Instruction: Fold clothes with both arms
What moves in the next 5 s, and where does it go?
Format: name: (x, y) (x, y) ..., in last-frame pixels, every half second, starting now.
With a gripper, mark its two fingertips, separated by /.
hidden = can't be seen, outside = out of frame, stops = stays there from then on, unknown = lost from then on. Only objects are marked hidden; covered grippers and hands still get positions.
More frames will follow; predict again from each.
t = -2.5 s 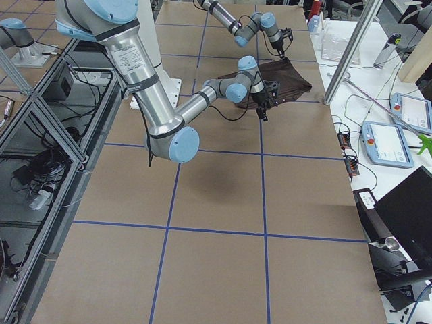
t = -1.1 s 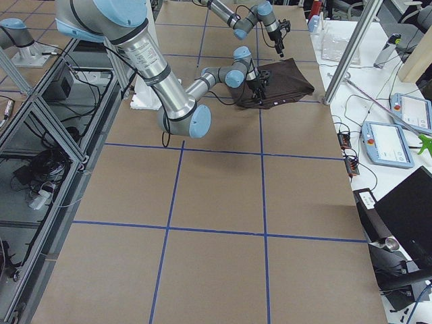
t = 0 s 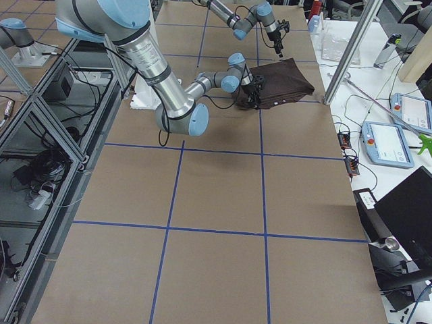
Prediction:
dark brown shirt: (273, 84) (273, 84) (272, 84) (270, 85) (263, 89) (250, 98) (244, 102) stops
robot's right gripper: (260, 104)/(257, 109) (260, 103)/(258, 109) (259, 105)/(258, 107) (257, 103)/(257, 103) (241, 103)/(241, 104) (221, 111)/(221, 111) (219, 109)/(218, 113) (213, 100)/(214, 111) (208, 103)/(210, 108) (204, 107)/(206, 110) (204, 108)/(204, 109)

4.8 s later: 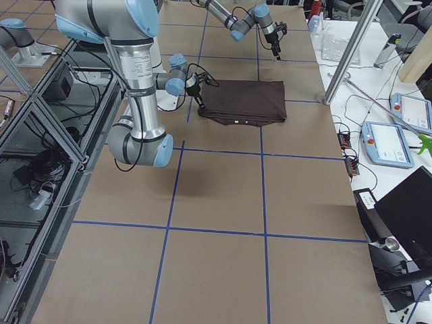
robot's left gripper: (279, 54)/(279, 61) (278, 54)/(277, 61) (277, 54)/(277, 61) (277, 55)/(276, 62) (277, 55)/(276, 62) (277, 55)/(276, 62) (277, 55)/(276, 62) (276, 55)/(276, 62) (276, 55)/(276, 62) (269, 58)/(269, 63) (240, 64)/(241, 66)
robot's right gripper: (204, 108)/(205, 110) (204, 107)/(205, 109) (205, 106)/(205, 106) (205, 106)/(206, 106) (204, 106)/(206, 109) (205, 108)/(205, 109) (206, 108)/(206, 108) (203, 116)/(203, 116) (204, 109)/(204, 113) (215, 87)/(214, 100) (227, 84)/(224, 99)

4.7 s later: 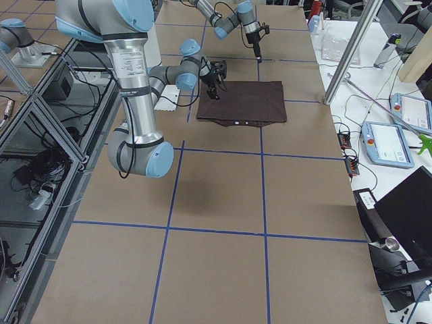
robot's left gripper: (261, 60)/(260, 64) (231, 68)/(233, 70) (216, 78)/(219, 80) (210, 81)/(213, 84) (207, 82)/(209, 85) (204, 82)/(206, 85) (201, 84)/(203, 87) stops
robot's right gripper: (219, 85)/(218, 99) (229, 84)/(225, 99) (231, 83)/(226, 98) (231, 86)/(227, 101) (231, 86)/(227, 101) (231, 86)/(227, 100) (231, 86)/(227, 101) (231, 86)/(227, 101) (231, 92)/(225, 104) (225, 98)/(218, 108) (216, 101)/(209, 110)

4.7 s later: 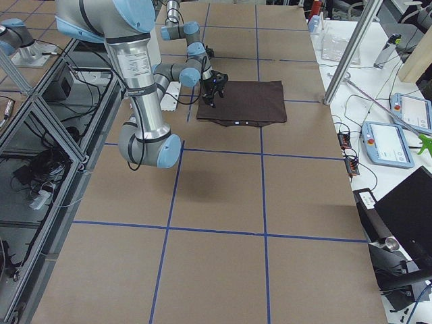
dark brown shirt: (242, 103) (242, 103) (242, 103) (242, 103) (243, 103) (243, 103) (243, 103) (243, 102) (234, 95) (226, 92) (224, 94)
robot's left gripper: (202, 85)/(202, 85) (202, 84)/(202, 85) (202, 84)/(202, 84) (202, 84)/(202, 84) (202, 84)/(202, 84) (202, 83)/(202, 84) (202, 84)/(202, 84) (202, 83)/(202, 83) (199, 68)/(199, 69) (192, 49)/(192, 50) (202, 58)/(202, 58)
robot's right gripper: (222, 98)/(215, 108) (215, 103)/(207, 112) (210, 107)/(204, 115) (208, 108)/(202, 116) (207, 109)/(201, 117) (208, 110)/(202, 117) (206, 113)/(205, 114) (206, 113)/(206, 113) (206, 97)/(205, 97) (189, 84)/(189, 84) (199, 93)/(199, 94)

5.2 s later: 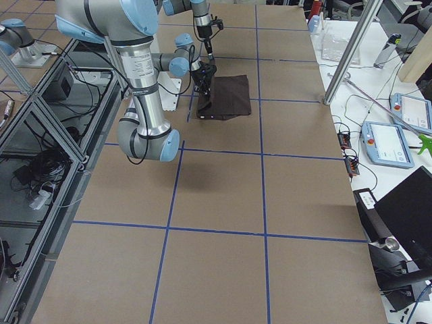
dark brown shirt: (223, 95) (227, 96) (229, 96) stops
robot's left gripper: (210, 60)/(210, 60) (228, 68)/(228, 68) (238, 72)/(238, 72) (241, 76)/(241, 76) (241, 74)/(242, 77) (244, 64)/(244, 71) stops
robot's right gripper: (208, 96)/(208, 96) (226, 98)/(226, 99) (236, 102)/(235, 103) (237, 103)/(237, 103) (238, 101)/(236, 105) (235, 93)/(232, 103) (228, 98)/(228, 108) (229, 102)/(230, 111) (239, 105)/(240, 113) (257, 108)/(258, 116) (267, 104)/(267, 114)

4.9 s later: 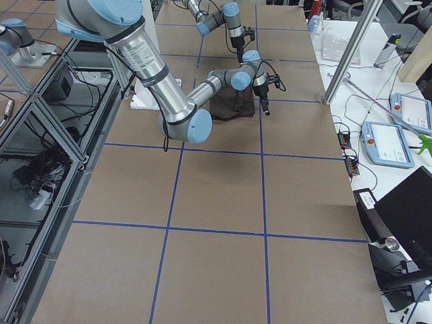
robot's left gripper: (243, 63)/(243, 69) (242, 66)/(241, 72) (237, 73)/(236, 81) (236, 76)/(235, 84) (239, 77)/(239, 85) (253, 73)/(254, 82) (263, 68)/(264, 76) (263, 67)/(263, 74) stops
robot's right gripper: (267, 106)/(268, 115) (259, 97)/(261, 108) (257, 97)/(259, 107) (257, 96)/(259, 107) (257, 96)/(259, 107) (257, 97)/(259, 108) (253, 94)/(253, 105) (241, 99)/(241, 109) (240, 105)/(241, 114) (253, 115)/(254, 123) (266, 118)/(266, 127)

